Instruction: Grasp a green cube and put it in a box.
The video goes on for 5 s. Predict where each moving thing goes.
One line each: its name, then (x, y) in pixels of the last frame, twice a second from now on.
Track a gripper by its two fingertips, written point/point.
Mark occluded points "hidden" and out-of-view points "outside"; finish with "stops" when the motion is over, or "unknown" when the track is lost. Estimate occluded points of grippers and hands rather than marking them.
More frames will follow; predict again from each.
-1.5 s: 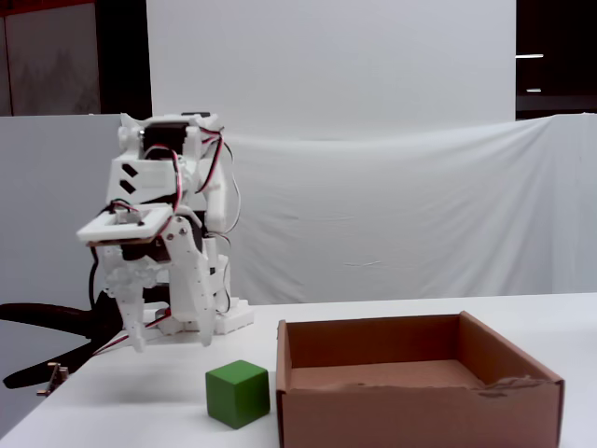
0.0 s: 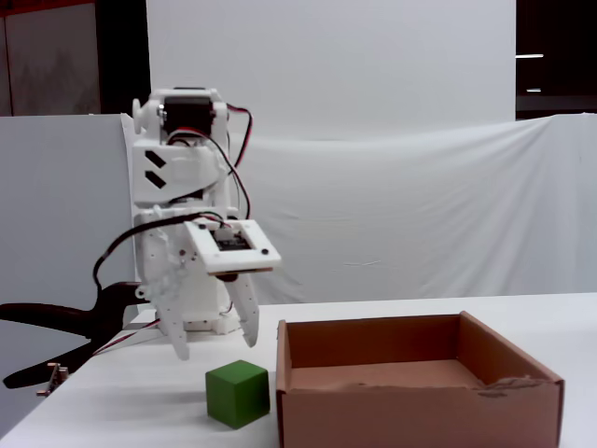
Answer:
green cube: (238, 394) (238, 394) (239, 394) (239, 394) (239, 394) (239, 394) (237, 395) (231, 398) (241, 354) (263, 297) (288, 315)
white robot gripper: (184, 357)/(251, 345) (191, 371)/(258, 356) (198, 384)/(265, 367) (204, 396)/(270, 376) (201, 400)/(269, 380) (200, 403)/(267, 383) (201, 404)/(261, 381) (201, 407)/(256, 384) (215, 357)/(267, 344) (239, 296)/(288, 285) (266, 315)/(312, 303)

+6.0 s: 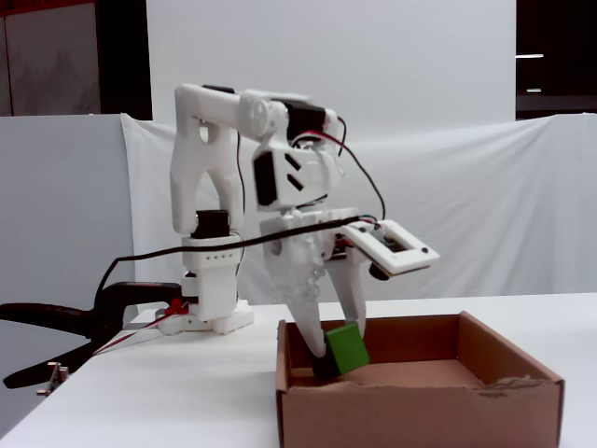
green cube: (338, 353) (338, 362) (337, 366) stops
white robot gripper: (320, 355)/(360, 339) (321, 365)/(361, 348) (321, 370)/(363, 354) (204, 263)/(269, 256) (137, 298)/(186, 293) (148, 343)/(187, 340) stops

